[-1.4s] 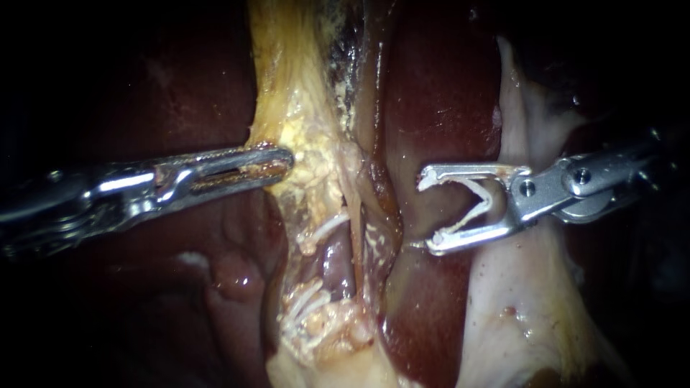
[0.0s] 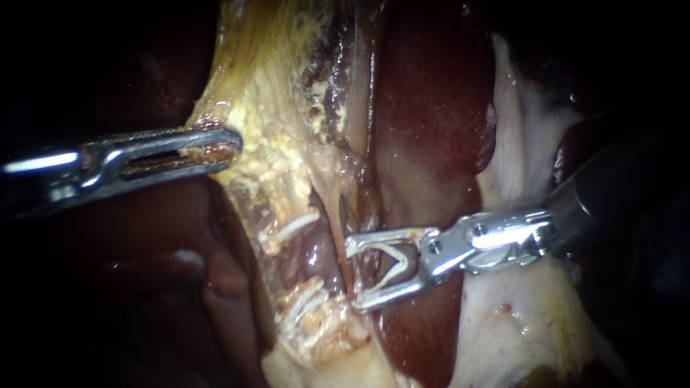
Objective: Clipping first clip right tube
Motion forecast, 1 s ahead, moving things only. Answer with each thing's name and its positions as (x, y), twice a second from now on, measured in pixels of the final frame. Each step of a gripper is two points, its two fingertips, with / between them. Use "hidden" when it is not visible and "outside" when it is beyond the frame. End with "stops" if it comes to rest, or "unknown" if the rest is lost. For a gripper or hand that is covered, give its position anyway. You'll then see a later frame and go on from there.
white surgical clip: (379, 269) (347, 278) (356, 277)
right gripper (clip applier): (347, 244)/(355, 306) (314, 257)/(329, 311) (323, 283)/(327, 295)

